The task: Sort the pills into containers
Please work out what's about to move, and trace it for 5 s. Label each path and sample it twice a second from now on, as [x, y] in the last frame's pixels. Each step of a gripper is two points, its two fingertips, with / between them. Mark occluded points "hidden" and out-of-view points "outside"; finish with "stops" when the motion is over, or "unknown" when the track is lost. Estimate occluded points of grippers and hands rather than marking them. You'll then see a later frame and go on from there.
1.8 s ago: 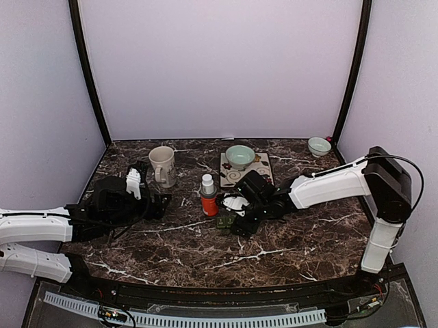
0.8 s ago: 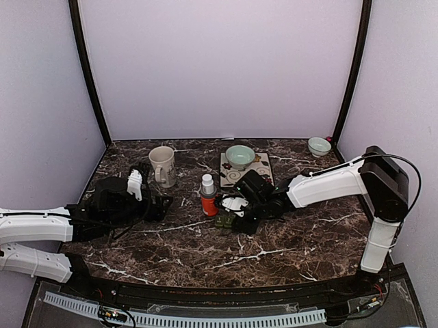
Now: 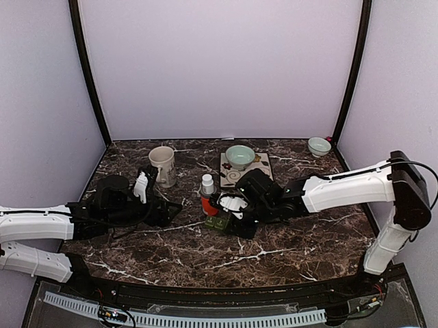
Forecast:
green pill organizer: [219, 224] [209, 239] [203, 249] [203, 249] [203, 249] [203, 249] [203, 249] [202, 249] [200, 249] [196, 236] [190, 216]
robot's left gripper: [163, 199]/[182, 207] [170, 203]/[182, 217] [172, 204]/[181, 219] [165, 209]/[180, 219] [162, 211]/[178, 220] [159, 212]/[176, 220] [158, 213]/[174, 222] [158, 212]/[174, 220] [156, 211]/[172, 219] [158, 212]/[173, 220] [164, 197]/[178, 205]
robot's right gripper: [225, 232]/[230, 222] [212, 228]/[218, 219] [206, 226]/[214, 215] [212, 260]/[221, 240] [209, 253]/[217, 228] [202, 253]/[209, 229] [201, 255]/[206, 233] [202, 254]/[205, 239] [199, 254]/[202, 244] [196, 244]/[199, 235] [190, 213]/[196, 207]

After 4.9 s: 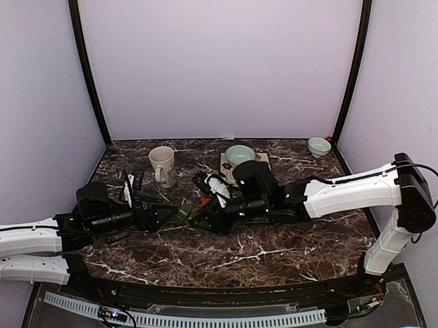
green pill organizer: [190, 219] [189, 207] [188, 199] [187, 199] [187, 200] [186, 200] [185, 200] stops
robot's left gripper: [163, 201]/[177, 210] [167, 192]/[179, 200] [167, 189]/[178, 196] [171, 188]/[177, 193] [173, 189]/[177, 192] [171, 186]/[173, 189] [172, 187]/[173, 188] [169, 185]/[170, 186] [169, 184]/[172, 188] [170, 187]/[174, 191] [166, 187]/[170, 194]
robot's right gripper: [191, 223]/[197, 215] [188, 203]/[195, 197] [185, 200]/[192, 195] [184, 200]/[191, 195] [183, 200]/[189, 195] [182, 200]/[188, 195] [182, 200]/[187, 196] [181, 198]/[186, 194] [180, 202]/[184, 198] [179, 209]/[184, 205] [179, 207]/[183, 203]

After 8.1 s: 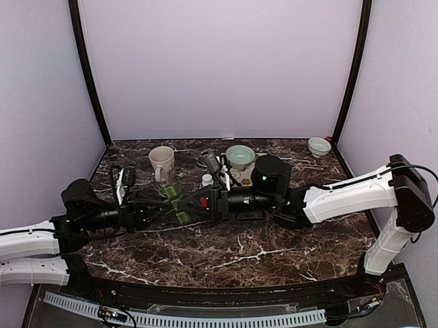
green pill organizer: [178, 204] [174, 199] [171, 194] [183, 200] [191, 208] [196, 223] [202, 239] [206, 245] [206, 249] stops
robot's left gripper: [170, 200]/[170, 206] [170, 203]/[170, 204] [170, 198]/[170, 199] [178, 201]/[179, 201] [184, 210]/[185, 211] [182, 222]/[183, 223] [189, 237]/[190, 238] [196, 240]/[196, 241] [196, 242]/[197, 243] [196, 243]/[196, 245] [194, 237]/[197, 246]
robot's right gripper: [179, 205]/[181, 202] [179, 203]/[180, 200] [186, 207]/[189, 203] [203, 200]/[212, 194] [206, 208]/[219, 202] [211, 210]/[226, 203] [213, 220]/[228, 211] [216, 242]/[225, 230] [212, 248]/[219, 236] [211, 249]/[215, 242] [211, 249]/[214, 245]

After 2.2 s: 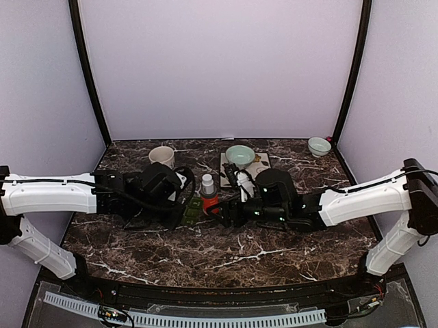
green pill organizer: [193, 211] [199, 233] [204, 242] [206, 247] [205, 251] [206, 251] [204, 250] [216, 238] [229, 222] [233, 215] [236, 215]
robot's left gripper: [181, 212]/[182, 213] [186, 231]/[187, 232] [192, 239]/[193, 240] [196, 241]/[196, 242] [196, 243]/[196, 245] [195, 243]/[196, 245] [188, 220]/[196, 241] [159, 193]/[175, 207] [156, 190]/[173, 201] stops
robot's right gripper: [207, 211]/[221, 204] [212, 210]/[228, 203] [218, 235]/[230, 223] [214, 246]/[221, 233] [211, 247]/[216, 237] [212, 249]/[214, 245] [211, 247]/[213, 244] [231, 231]/[235, 230] [236, 221]/[240, 223] [239, 216]/[242, 220] [242, 215]/[244, 219]

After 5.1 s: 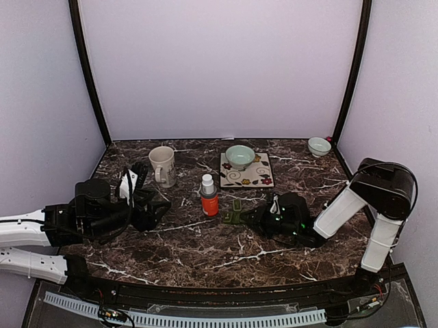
robot's left gripper: [155, 193]/[171, 204] [154, 195]/[170, 205] [154, 193]/[169, 204] [150, 191]/[166, 200] [148, 190]/[165, 199] [146, 191]/[163, 200] stops
robot's right gripper: [241, 215]/[245, 220] [242, 215]/[250, 224] [244, 218]/[253, 229] [245, 214]/[261, 220] [224, 182]/[244, 179] [206, 174]/[225, 166] [199, 183]/[218, 174] [199, 185]/[217, 176] [201, 185]/[217, 177] [204, 183]/[212, 178] [205, 183]/[213, 180]

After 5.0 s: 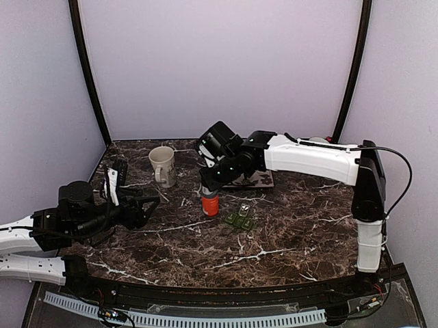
small white pill bottle: [208, 183] [224, 178] [230, 191] [228, 187] [224, 185] [222, 184] stops
robot's left gripper: [143, 192]/[160, 199] [171, 197]/[186, 203] [204, 186]/[212, 192] [214, 188]/[218, 193] [218, 186]/[218, 190] [220, 185]/[219, 188] stops
robot's right gripper: [204, 183]/[212, 179] [223, 174]/[231, 172] [233, 188]/[238, 187] [235, 185]/[238, 185] [230, 183]/[232, 184] [227, 182]/[228, 183] stops

